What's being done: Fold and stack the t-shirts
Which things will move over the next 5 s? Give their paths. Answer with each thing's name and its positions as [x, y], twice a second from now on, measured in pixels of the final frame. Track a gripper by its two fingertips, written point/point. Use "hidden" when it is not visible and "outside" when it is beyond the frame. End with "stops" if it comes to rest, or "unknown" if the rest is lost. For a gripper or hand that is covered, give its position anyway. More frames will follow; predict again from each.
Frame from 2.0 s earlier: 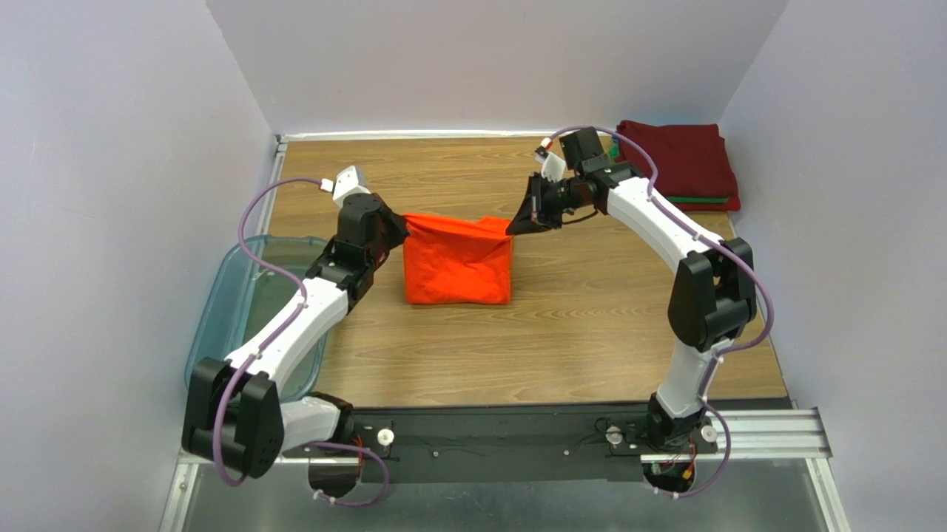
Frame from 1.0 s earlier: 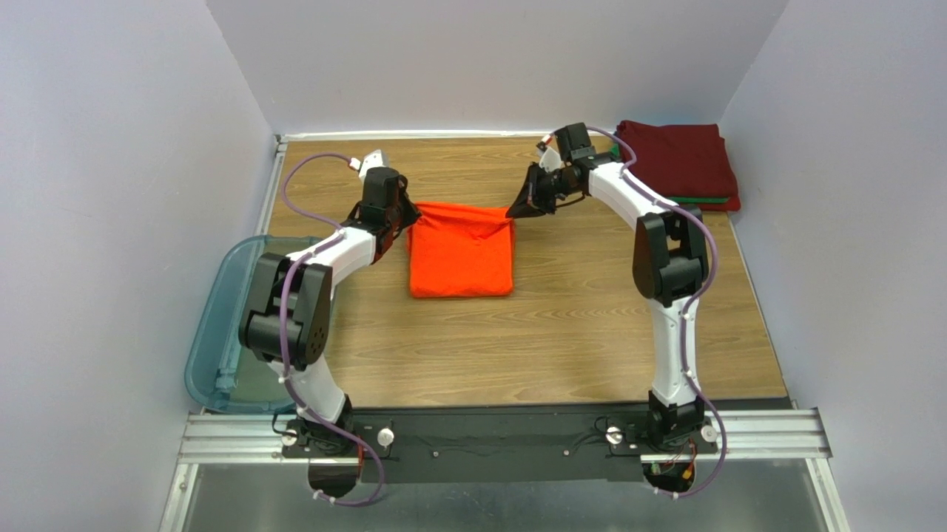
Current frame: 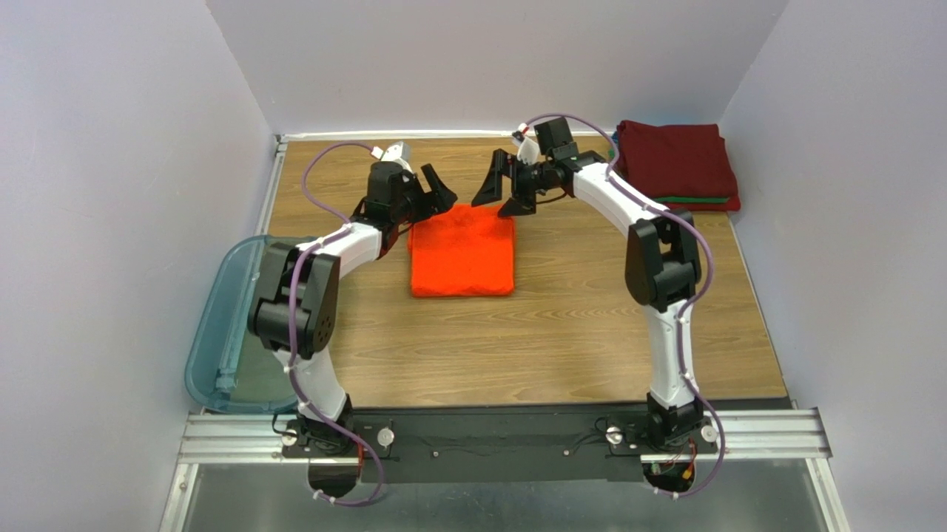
orange t-shirt: [462, 250] [462, 250] [465, 250] [465, 250] [465, 250] [465, 250] [465, 250] [464, 250] [472, 246] [518, 226] [567, 198]
left gripper: [426, 164]/[405, 180] [430, 173]/[410, 186] [427, 178]/[406, 189] [394, 171]/[350, 168] [380, 206]/[338, 206] [375, 228]/[346, 226] [373, 230]/[347, 232] stops
right gripper: [472, 204]/[499, 216] [473, 213]/[500, 225] [476, 209]/[505, 220] [515, 192]/[552, 202] [519, 229]/[554, 238] [498, 240]/[525, 244] [489, 244]/[508, 246] [495, 245]/[504, 246] [502, 238]/[508, 239] [535, 214]/[541, 214] [572, 188]/[578, 188]

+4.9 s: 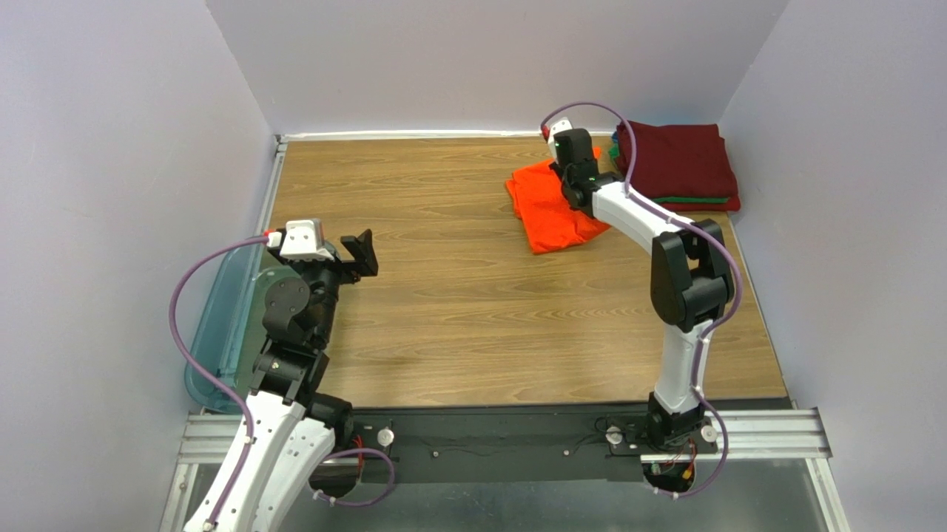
orange t-shirt: [561, 202] [595, 177] [617, 155] [624, 143] [635, 129] [651, 132] [663, 141] [668, 152] stops
right gripper: [568, 192]/[574, 192] [590, 169]/[596, 169] [596, 154]/[602, 154] [599, 145]/[605, 145] [608, 133]/[614, 133] [629, 131]/[635, 131] [651, 131]/[657, 131] [663, 128]/[683, 128] [660, 107]/[709, 103] [649, 113]/[711, 110] [632, 127]/[681, 128]

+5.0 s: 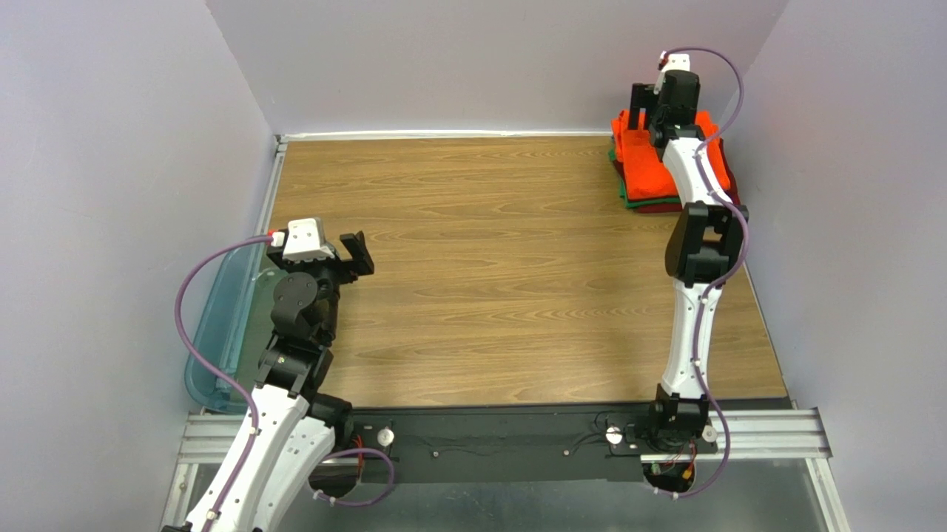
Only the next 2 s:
right gripper: [632, 127]/[681, 129] [629, 136]/[672, 137] [643, 139]/[676, 147] [647, 200]/[674, 217] [641, 262]/[667, 282]

